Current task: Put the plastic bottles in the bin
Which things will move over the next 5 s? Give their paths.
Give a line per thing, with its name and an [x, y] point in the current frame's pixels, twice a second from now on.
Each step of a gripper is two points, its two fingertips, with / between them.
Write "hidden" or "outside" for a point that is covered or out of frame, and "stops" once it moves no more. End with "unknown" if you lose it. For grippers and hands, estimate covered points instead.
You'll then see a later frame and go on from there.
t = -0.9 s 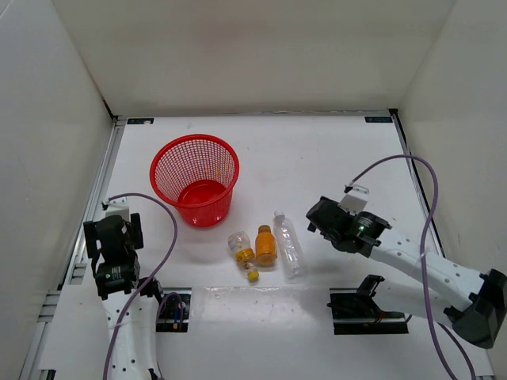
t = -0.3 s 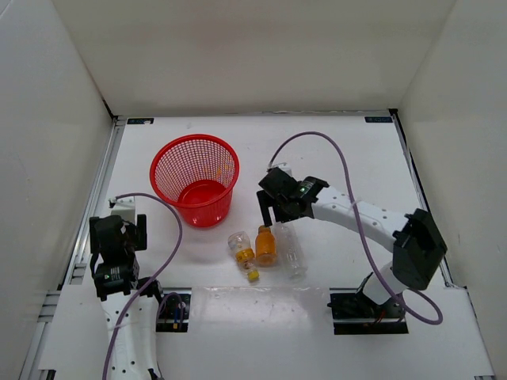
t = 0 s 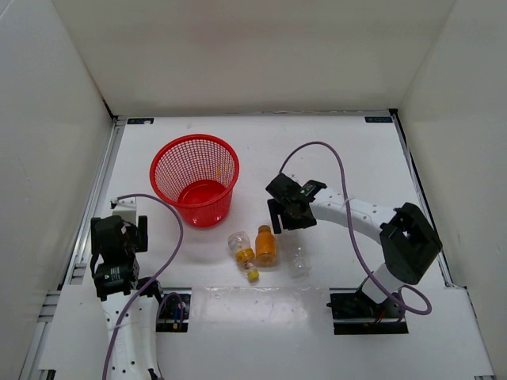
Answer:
tall clear plastic bottle: [295, 246] [296, 243] [260, 133] [225, 143] [195, 185] [196, 187] [196, 188] [196, 188] [196, 188] [191, 190] [190, 191]
orange juice bottle: [265, 246] [265, 246] [265, 246] [265, 246] [265, 246] [270, 245] [278, 242] [277, 204] [216, 152] [202, 181] [202, 191]
robot's left gripper: [103, 236]/[135, 234] [104, 236]/[136, 234] [99, 229]/[132, 228] [94, 224]/[128, 222] [95, 215]/[129, 217] [98, 184]/[136, 187] [92, 209]/[128, 206] [88, 213]/[124, 210] [91, 216]/[127, 214] [95, 219]/[130, 217] [99, 218]/[134, 217]
robot's right gripper: [279, 231]/[302, 226] [289, 235]/[296, 234] [257, 120]/[274, 119] [177, 140]/[193, 131] [184, 149]/[211, 134] [260, 232]/[286, 224] [258, 244]/[277, 239] [264, 200]/[283, 197] [186, 121]/[206, 114] [193, 153]/[219, 136] [237, 240]/[258, 221]

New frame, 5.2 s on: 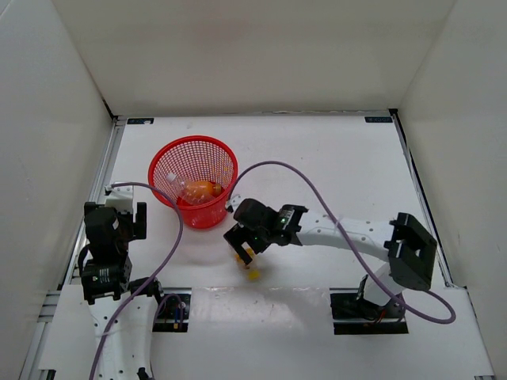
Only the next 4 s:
small clear bottle with yellow cap: [244, 255] [251, 251] [273, 239] [264, 176] [201, 136] [208, 180] [212, 183] stops
robot's left gripper: [101, 217]/[136, 217] [102, 225]/[135, 224] [74, 242]/[107, 236] [71, 175]/[113, 172] [83, 177]/[124, 177] [85, 179]/[125, 179] [99, 213]/[133, 213] [100, 226]/[134, 226] [101, 226]/[134, 226]
robot's right gripper: [241, 256]/[261, 237] [242, 263]/[253, 251] [262, 246]/[277, 236] [259, 153]/[278, 146] [189, 141]/[204, 131] [184, 161]/[206, 145] [283, 126]/[314, 119] [331, 195]/[359, 201] [330, 195]/[358, 202]

